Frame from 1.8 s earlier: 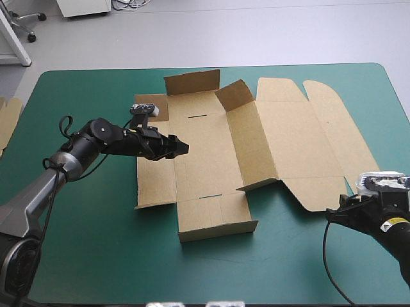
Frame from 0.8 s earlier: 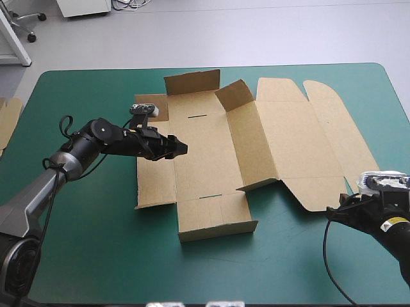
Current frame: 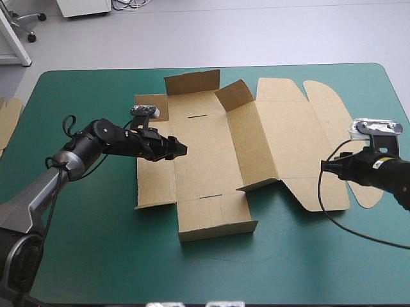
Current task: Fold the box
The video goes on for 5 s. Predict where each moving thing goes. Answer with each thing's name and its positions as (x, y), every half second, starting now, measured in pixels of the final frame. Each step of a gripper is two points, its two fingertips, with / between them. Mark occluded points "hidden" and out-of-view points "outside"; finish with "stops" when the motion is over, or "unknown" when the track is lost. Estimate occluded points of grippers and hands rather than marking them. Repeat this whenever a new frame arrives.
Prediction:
brown cardboard box: (252, 151) (252, 151) (252, 151) (252, 151) (252, 151) (253, 151) (255, 151) (258, 150) (254, 165) (245, 179) (213, 183)
left gripper: (186, 149)/(184, 153) (167, 137)/(163, 143) (141, 151)/(136, 157) (128, 163)/(122, 173) (140, 170)/(133, 183) (151, 170)/(145, 181) (158, 167)/(154, 174) (164, 164)/(162, 168) (157, 148)/(155, 152) (152, 129)/(149, 132) (149, 103)/(145, 105)
right gripper: (339, 158)/(343, 156) (332, 145)/(335, 146) (332, 145)/(335, 146) (333, 145)/(336, 146) stops

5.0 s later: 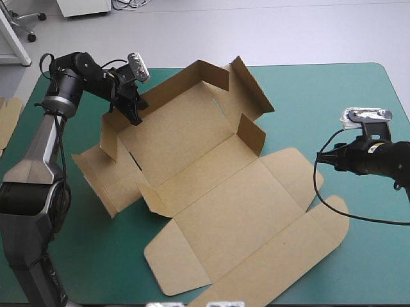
brown cardboard box: (215, 183) (195, 185) (210, 184) (210, 187) (209, 190) (209, 191) (210, 192) stops
left gripper: (147, 105)/(144, 107) (161, 89)/(159, 86) (181, 109)/(179, 104) (184, 115)/(183, 110) (186, 120)/(186, 116) (188, 123)/(187, 119) (191, 124)/(190, 121) stops
right gripper: (334, 148)/(337, 149) (334, 148)/(337, 149) (340, 142)/(343, 144) (340, 121)/(343, 123) (340, 100)/(343, 102) (337, 83)/(341, 85) (330, 78)/(333, 80) (318, 75)/(321, 77) (301, 79)/(304, 81) (290, 90)/(293, 92) (287, 100)/(290, 102)

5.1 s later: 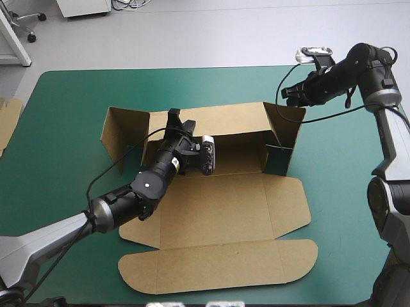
brown cardboard box: (210, 195) (204, 198) (197, 201) (189, 200) (184, 199) (184, 199) (187, 198) (191, 197) (194, 197) (198, 197) (198, 197)
left gripper: (193, 125)/(193, 121) (191, 123)/(191, 119) (188, 121)/(188, 117) (182, 118)/(182, 114) (181, 116)/(181, 112) (184, 112)/(184, 108) (186, 110)/(186, 106) (188, 110)/(188, 105) (190, 110)/(190, 106) stops
right gripper: (287, 101)/(290, 104) (286, 108)/(288, 111) (285, 117)/(288, 121) (286, 135)/(288, 138) (280, 145)/(282, 149) (266, 146)/(267, 150) (263, 150)/(264, 154) (269, 157)/(271, 161) (315, 146)/(318, 149) (343, 114)/(345, 118) (321, 83)/(323, 86)

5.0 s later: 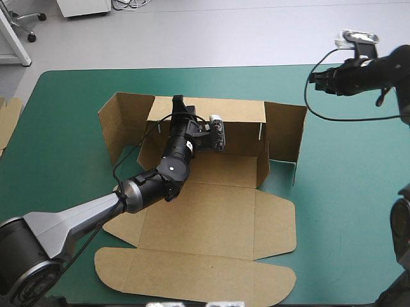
brown cardboard box: (198, 197) (200, 198) (199, 198) (198, 198) (196, 199) (193, 199) (191, 200) (193, 199) (202, 195) (210, 188) (213, 186)
right gripper: (324, 82)/(326, 85) (294, 95)/(296, 98) (289, 110)/(292, 112) (278, 137)/(279, 141) (269, 146)/(271, 150) (262, 152)/(264, 156) (254, 154)/(256, 158) (251, 152)/(253, 156) (256, 144)/(257, 148) (251, 129)/(253, 133) (250, 125)/(252, 129)

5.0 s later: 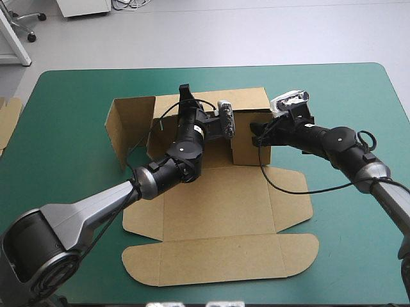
brown cardboard box: (213, 186) (216, 187) (216, 187) (217, 189) (221, 196) (222, 197) (222, 198) (223, 198) (233, 196) (253, 197) (258, 205)
left gripper: (199, 108)/(198, 104) (201, 108)/(201, 103) (202, 107)/(201, 103) (204, 116)/(202, 102) (205, 144)/(195, 95) (172, 119)/(139, 77) (124, 93)/(72, 64) (45, 90)/(0, 87) (36, 129)/(1, 130) (51, 148)/(6, 147) (55, 153)/(11, 152)
right gripper: (250, 125)/(252, 129) (257, 121)/(259, 124) (262, 119)/(268, 120) (264, 117)/(273, 117) (261, 118)/(265, 118) (262, 119)/(266, 119) (263, 119)/(267, 119) (267, 119)/(272, 119) (284, 112)/(288, 112) (300, 109)/(304, 109) (295, 121)/(299, 120)

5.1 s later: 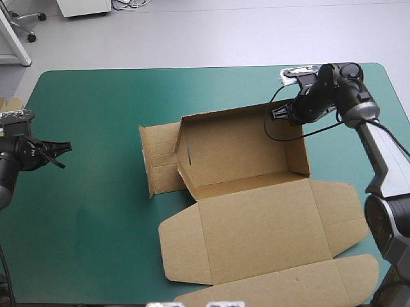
brown cardboard box: (258, 207) (256, 205) (254, 200) (253, 198) (252, 198) (252, 198) (258, 197) (258, 192) (254, 173) (246, 164) (242, 156)
left gripper: (55, 153)/(12, 152) (55, 154)/(12, 153) (56, 154)/(13, 153) (56, 154)/(13, 153) (58, 154)/(14, 152) (58, 154)/(15, 153) (58, 154)/(15, 153) (59, 153)/(18, 152) (69, 144)/(39, 143) (101, 123)/(90, 125) (127, 114)/(124, 118)
right gripper: (292, 123)/(297, 122) (280, 118)/(297, 117) (289, 108)/(309, 108) (305, 122)/(316, 122) (282, 140)/(288, 140) (273, 134)/(279, 134) (288, 131)/(296, 130) (292, 124)/(298, 123) (299, 100)/(304, 100) (306, 86)/(310, 86) (309, 80)/(313, 79)

